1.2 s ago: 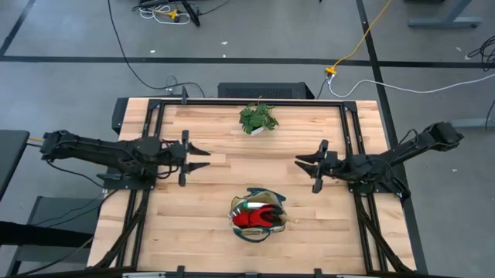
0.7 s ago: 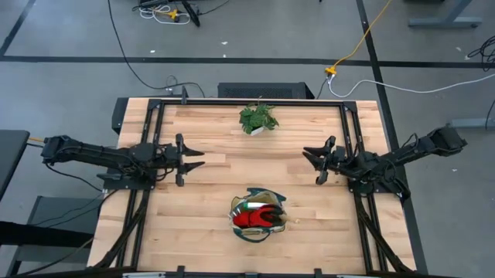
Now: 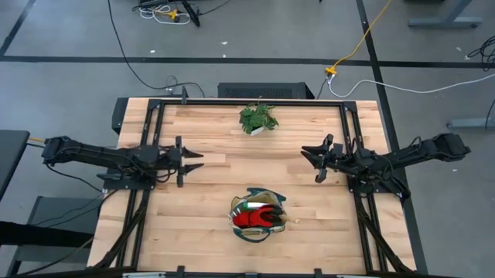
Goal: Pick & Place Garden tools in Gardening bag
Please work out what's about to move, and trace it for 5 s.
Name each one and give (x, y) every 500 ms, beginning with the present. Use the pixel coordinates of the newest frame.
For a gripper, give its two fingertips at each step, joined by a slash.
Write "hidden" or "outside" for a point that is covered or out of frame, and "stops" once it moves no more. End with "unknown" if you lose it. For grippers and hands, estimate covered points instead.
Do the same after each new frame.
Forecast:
robot's left gripper: (203, 156)/(204, 164) (203, 157)/(203, 165) (203, 164)/(202, 172) (203, 164)/(202, 172) (203, 164)/(202, 172) (203, 164)/(202, 172) (199, 161)/(198, 169) (180, 150)/(178, 159) (180, 148)/(178, 156) (180, 145)/(178, 153) (180, 141)/(179, 149)
robot's right gripper: (301, 151)/(302, 147) (300, 152)/(301, 149) (300, 152)/(301, 149) (301, 152)/(301, 148) (309, 146)/(309, 142) (318, 141)/(318, 138) (329, 137)/(329, 134) (331, 136)/(331, 133) (328, 141)/(329, 137) (313, 166)/(313, 161) (312, 170)/(312, 166)

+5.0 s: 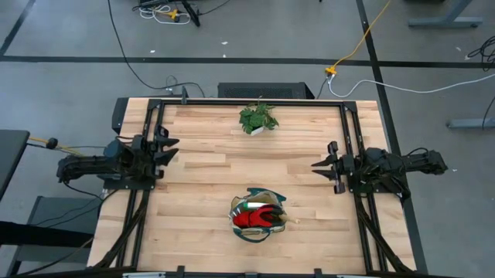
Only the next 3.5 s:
robot's left gripper: (180, 141)/(179, 149) (190, 147)/(189, 155) (195, 161)/(194, 169) stops

